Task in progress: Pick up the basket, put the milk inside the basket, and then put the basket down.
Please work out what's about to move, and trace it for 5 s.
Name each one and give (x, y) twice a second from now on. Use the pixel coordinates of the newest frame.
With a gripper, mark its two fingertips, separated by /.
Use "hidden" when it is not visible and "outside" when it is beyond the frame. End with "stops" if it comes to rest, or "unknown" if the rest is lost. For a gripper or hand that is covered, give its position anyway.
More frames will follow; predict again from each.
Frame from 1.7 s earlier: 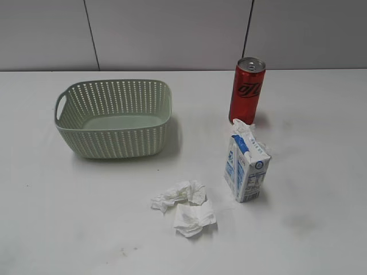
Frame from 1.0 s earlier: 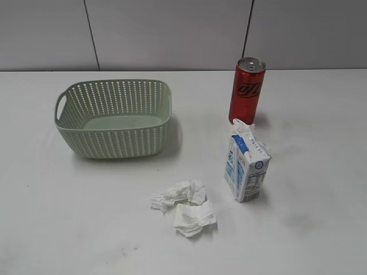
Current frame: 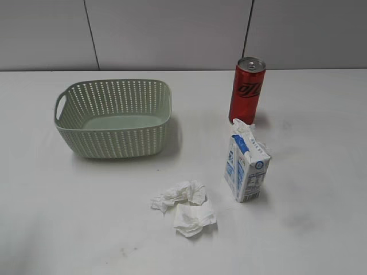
green plastic basket: (114, 119) (114, 119) (114, 119) (114, 119) (114, 119) (114, 119) (118, 119) (117, 113) (98, 87) (85, 74) (83, 88)
robot's left gripper: outside outside (18, 67)/(51, 75) (43, 93)/(76, 96) (59, 116)/(88, 117) (65, 121)/(91, 122) (78, 121)/(82, 121) (78, 113)/(78, 113) (53, 89)/(53, 89) (35, 75)/(35, 75) (33, 88)/(33, 88)

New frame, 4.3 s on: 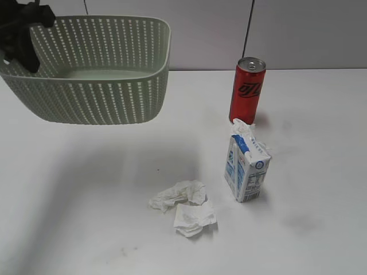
green plastic basket: (85, 69) (84, 83) (84, 102) (86, 106) (87, 103) (88, 103) (88, 101) (89, 100) (91, 103) (106, 102) (124, 104)
blue and white milk carton: (247, 167) (247, 167) (247, 167) (247, 167) (247, 167) (247, 167) (247, 167) (247, 163) (257, 113) (228, 27) (152, 54)
robot's left gripper: (37, 70)/(37, 70) (34, 90)/(34, 90) (36, 103)/(36, 103) (39, 105)/(39, 105) (40, 102)/(40, 102) (41, 101)/(41, 101) (41, 101)/(41, 101) (42, 99)/(42, 99) (42, 99)/(42, 99) (61, 106)/(61, 106) (82, 105)/(82, 105)
robot's right gripper: outside outside outside (287, 124)/(321, 120) (239, 145)/(270, 140) (231, 157)/(263, 153) (229, 170)/(258, 166) (234, 168)/(250, 166) (248, 130)/(265, 127) (225, 3)/(245, 7) (136, 38)/(156, 41)

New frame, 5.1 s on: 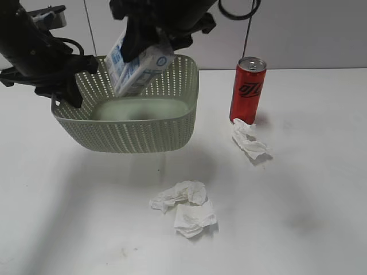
green plastic basket: (126, 104) (122, 111) (117, 118) (116, 119) (116, 118) (117, 117) (118, 115) (119, 113) (120, 110) (130, 103) (135, 110)
blue and white milk carton: (139, 62) (120, 89) (101, 115) (97, 121) (97, 120) (98, 119) (99, 117) (100, 114) (101, 112) (111, 109) (122, 115)
robot's left gripper: (83, 105)/(83, 105) (80, 107)/(80, 107) (72, 114)/(72, 114) (73, 114)/(73, 114) (72, 114)/(72, 114) (72, 114)/(72, 114) (74, 113)/(74, 113) (74, 112)/(74, 112) (75, 110)/(75, 110) (81, 101)/(81, 101) (97, 131)/(97, 131)
robot's right gripper: (127, 51)/(146, 54) (116, 83)/(134, 84) (107, 80)/(143, 82) (162, 37)/(197, 28) (299, 40)/(337, 34) outside outside outside stops

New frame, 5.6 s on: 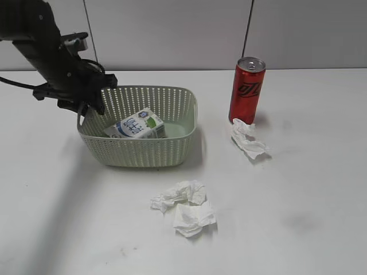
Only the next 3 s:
robot's left gripper: (94, 116)/(106, 115) (70, 76)/(104, 73) outside outside outside outside unknown

